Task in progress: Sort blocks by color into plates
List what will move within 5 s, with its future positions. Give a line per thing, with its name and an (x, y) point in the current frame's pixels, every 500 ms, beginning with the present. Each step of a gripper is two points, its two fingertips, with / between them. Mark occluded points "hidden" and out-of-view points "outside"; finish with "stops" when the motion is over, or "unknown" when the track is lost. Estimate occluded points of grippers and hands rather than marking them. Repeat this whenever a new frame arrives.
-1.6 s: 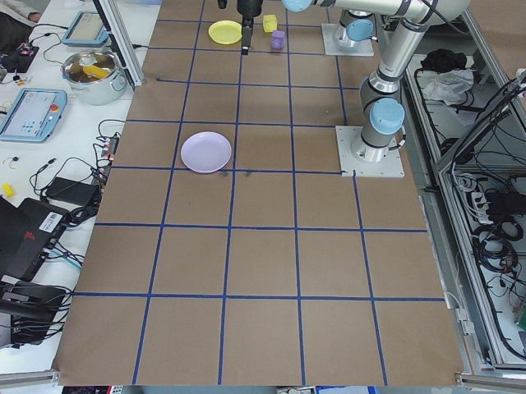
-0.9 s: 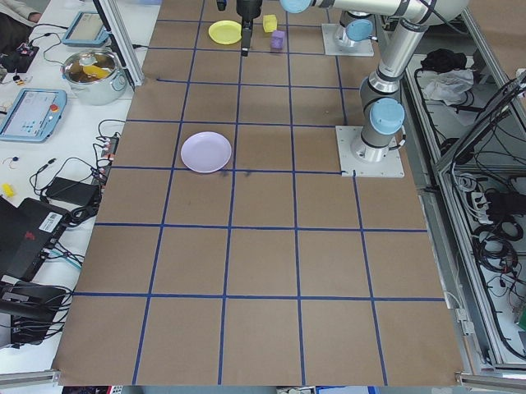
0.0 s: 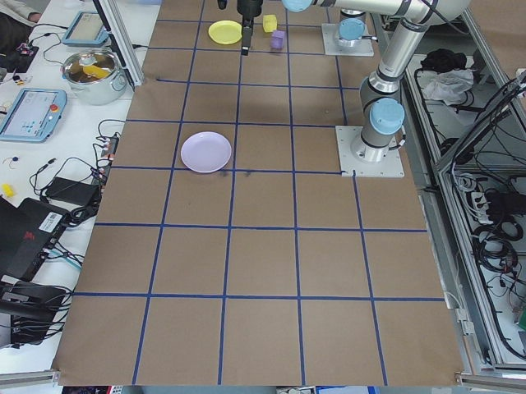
yellow block: (270, 23) (270, 23) (270, 23) hidden hidden hidden hidden (234, 21) (231, 26) stops
right gripper: (245, 55)/(246, 48) (246, 54)/(247, 47) (248, 53)/(249, 47) (250, 55)/(251, 49) (252, 56)/(253, 50) (253, 57)/(254, 51) (254, 57)/(254, 50) (254, 56)/(255, 50) (254, 56)/(255, 50) (257, 55)/(258, 49) (262, 54)/(262, 48)
left gripper: outside outside (270, 21)/(270, 16) outside outside outside outside (233, 25)/(233, 19) (239, 23)/(240, 17) (252, 28)/(253, 23) (269, 36)/(269, 31)

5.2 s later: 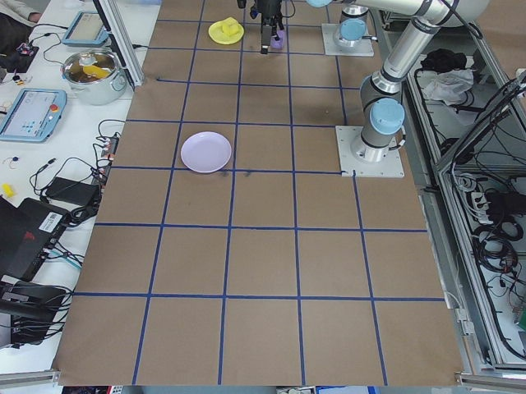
purple block: (278, 39) (278, 39) (276, 44) (272, 52) (268, 61) (264, 77) (260, 93) (259, 98) stops
right gripper: (264, 53)/(265, 48) (265, 54)/(266, 48) (264, 55)/(265, 49) (262, 56)/(263, 49) (260, 57)/(261, 50) (260, 57)/(261, 51) (260, 58)/(261, 52) (257, 57)/(258, 52) (253, 56)/(253, 50) (256, 73)/(258, 67) (258, 88)/(261, 82)
left gripper: (277, 40)/(277, 35) (276, 41)/(276, 36) (275, 46)/(275, 41) (271, 54)/(271, 49) (269, 62)/(269, 57) (266, 67)/(267, 61) (264, 72)/(265, 66) (261, 61)/(262, 55) (259, 42)/(260, 36) outside outside

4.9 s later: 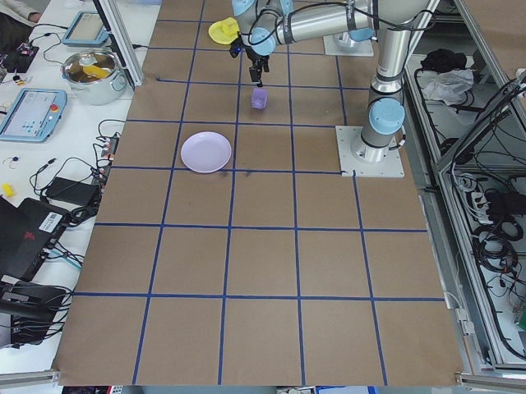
right gripper: (259, 87)/(261, 80) (257, 92)/(260, 86) (255, 97)/(258, 91) (254, 102)/(257, 95) (255, 106)/(258, 99) (251, 102)/(254, 95) (247, 98)/(250, 92) (250, 102)/(254, 95) (254, 105)/(257, 98) (257, 105)/(259, 98) (255, 100)/(257, 94)

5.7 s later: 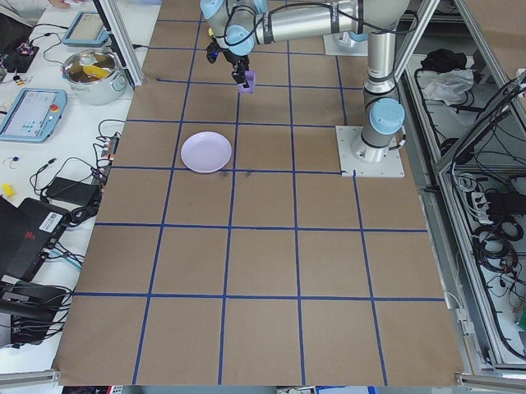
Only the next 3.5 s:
purple block: (246, 81) (220, 106) (196, 129) (197, 139) (198, 148) stops
right gripper: (245, 88)/(248, 81) (219, 111)/(223, 105) (194, 134)/(200, 128) (194, 142)/(202, 136) (196, 145)/(205, 138) (205, 101)/(213, 92) (220, 65)/(227, 57) (242, 47)/(245, 41)

